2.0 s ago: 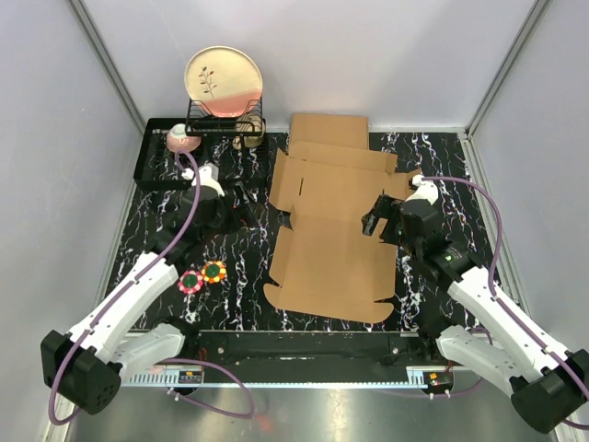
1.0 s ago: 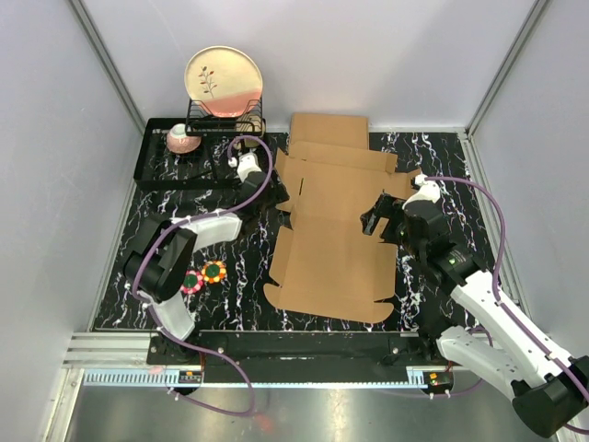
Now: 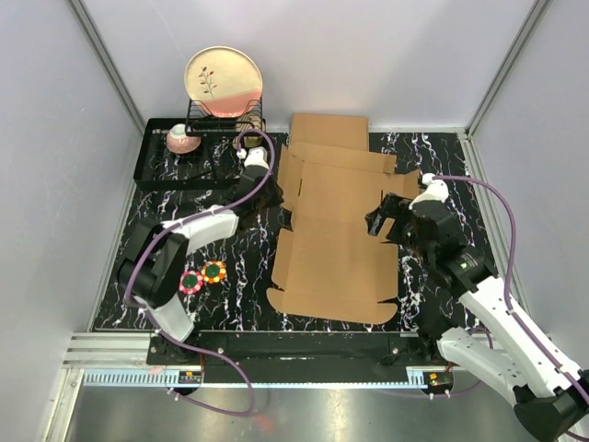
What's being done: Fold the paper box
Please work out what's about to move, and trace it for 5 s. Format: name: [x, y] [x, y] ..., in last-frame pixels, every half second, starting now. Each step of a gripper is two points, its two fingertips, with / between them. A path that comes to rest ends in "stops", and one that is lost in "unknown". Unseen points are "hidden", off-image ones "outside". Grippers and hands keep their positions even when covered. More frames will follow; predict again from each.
flat brown cardboard box blank: [339, 230] [338, 242] [314, 245] [318, 241] [330, 280] [322, 283] [321, 287] stops
robot's left gripper: [280, 191]/[280, 191] [274, 198]/[274, 198] [252, 203]/[252, 203] [257, 190]/[257, 190] [260, 241]/[260, 241] [261, 236]/[261, 236] [238, 216]/[264, 221] [245, 226]/[269, 226] [254, 217]/[265, 217] [264, 222]/[267, 222] [251, 227]/[270, 230]
robot's right gripper: [369, 216]/[398, 221] [375, 217]/[404, 222] [374, 218]/[403, 224] [384, 214]/[415, 219] [380, 220]/[411, 225] [368, 217]/[399, 223] [350, 192]/[381, 194] [325, 182]/[353, 177] [318, 188]/[344, 181] [324, 189]/[351, 184] [326, 198]/[351, 195]

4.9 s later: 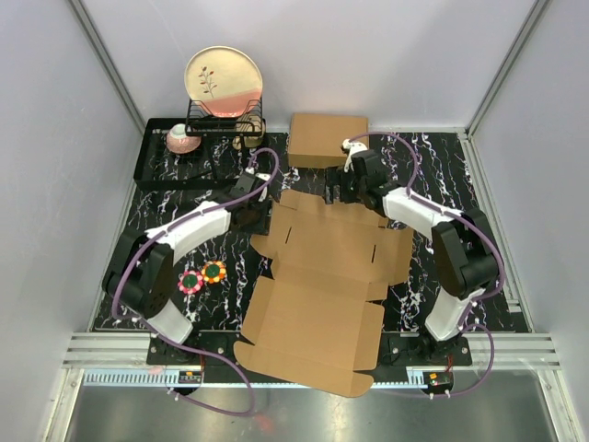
robot's left gripper: [255, 230]/[267, 231] [276, 191]/[280, 190] [279, 189]/[290, 188] [268, 194]/[288, 191] [279, 192]/[293, 191] [268, 202]/[284, 201] [275, 202]/[285, 201] [287, 199]/[292, 199] [300, 201]/[304, 202] [305, 199]/[307, 199] [302, 201]/[309, 202]
robot's right gripper: [325, 195]/[350, 191] [339, 220]/[339, 220] [339, 225]/[339, 225] [338, 225]/[338, 225] [338, 225]/[338, 225] [338, 225]/[338, 225] [338, 225]/[338, 225] [338, 225]/[338, 225] [338, 225]/[338, 225] [341, 225]/[341, 225] [341, 212]/[350, 213]

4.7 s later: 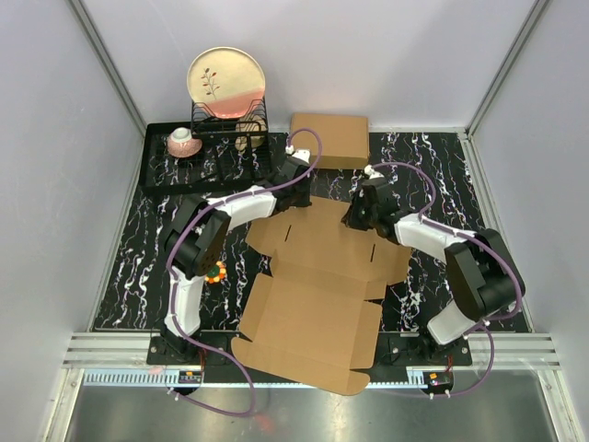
flat brown cardboard box blank: [318, 288] [318, 288] [318, 288] [318, 288] [320, 289] [324, 291] [326, 292] [326, 292] [327, 292] [327, 292] [327, 301]
robot's left gripper: [305, 199]/[307, 199] [295, 209]/[309, 211] [284, 185]/[304, 186] [282, 197]/[282, 197] [295, 199]/[295, 199] [305, 206]/[305, 206] [301, 210]/[303, 210] [287, 205]/[295, 205] [289, 193]/[304, 192] [301, 195]/[310, 195] [304, 197]/[304, 197]
robot's right gripper: [344, 220]/[344, 220] [344, 210]/[353, 212] [344, 211]/[354, 212] [345, 211]/[353, 212] [345, 214]/[352, 214] [345, 214]/[352, 215] [339, 198]/[357, 198] [338, 179]/[354, 177] [336, 180]/[351, 178] [337, 175]/[352, 173] [340, 170]/[354, 169]

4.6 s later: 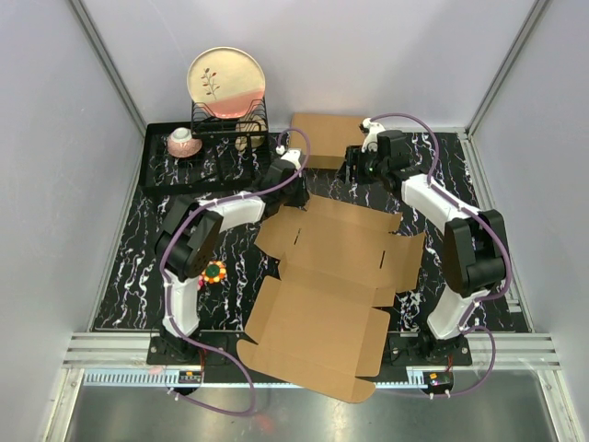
flat brown cardboard box blank: [327, 292] [327, 304] [327, 316] [324, 325] [320, 323] [315, 321] [311, 317] [308, 299] [308, 306] [307, 313] [312, 310]
robot's left gripper: [303, 196]/[307, 196] [301, 203]/[301, 203] [300, 219]/[300, 219] [307, 221]/[307, 221] [307, 218]/[307, 218] [309, 219]/[309, 219] [308, 219]/[308, 219] [281, 186]/[312, 198] [247, 175]/[279, 178] [251, 192]/[280, 195] [270, 200]/[295, 207]
robot's right gripper: [337, 176]/[352, 174] [341, 167]/[356, 166] [335, 190]/[351, 183] [330, 221]/[343, 211] [329, 221]/[341, 211] [323, 222]/[329, 216] [322, 221]/[322, 221] [339, 213]/[339, 213] [344, 224]/[344, 224] [341, 232]/[341, 232] [341, 225]/[341, 225]

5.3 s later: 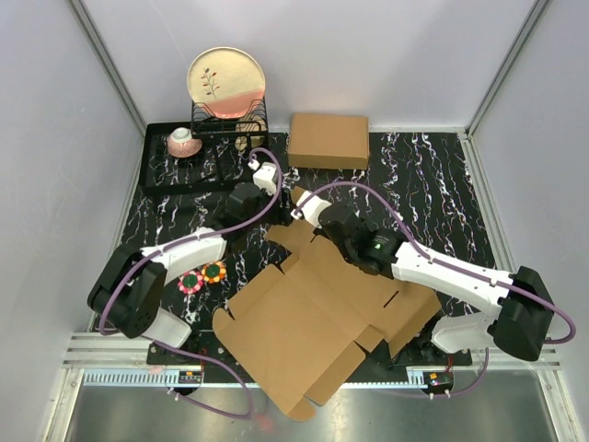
flat brown cardboard box blank: [320, 304] [325, 308] [329, 311] [332, 303] [333, 288] [341, 295] stops
robot's left gripper: [281, 202]/[297, 207] [278, 217]/[296, 219] [273, 215]/[293, 217] [286, 220]/[297, 223] [283, 215]/[289, 216] [281, 212]/[294, 213] [272, 216]/[290, 216] [288, 261]/[288, 261] [290, 270]/[290, 270] [276, 248]/[286, 247] [274, 238]/[292, 238]
robot's right gripper: [340, 215]/[340, 215] [343, 224]/[343, 224] [337, 237]/[337, 237] [329, 227]/[329, 227] [316, 218]/[316, 218] [325, 223]/[325, 223] [332, 226]/[332, 226] stops

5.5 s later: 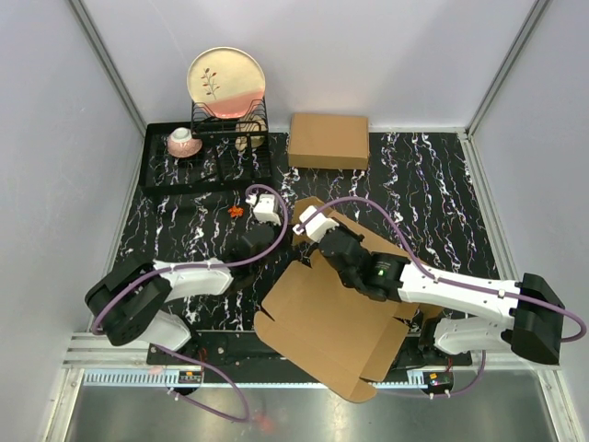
flat brown cardboard box blank: [342, 297] [337, 310] [338, 314] [338, 317] stops
robot's left gripper: [293, 224]/[293, 224] [295, 236]/[295, 236] [291, 251]/[291, 251] [293, 254]/[293, 254] [299, 261]/[299, 261] [311, 267]/[311, 267] [316, 288]/[316, 288] [300, 269]/[309, 276] [280, 265]/[293, 271] [282, 263]/[295, 268] [294, 257]/[294, 257]
robot's right gripper: [337, 224]/[337, 224] [340, 223]/[340, 223] [333, 233]/[333, 233] [338, 233]/[338, 233] [341, 235]/[341, 235] [335, 239]/[335, 239] stops

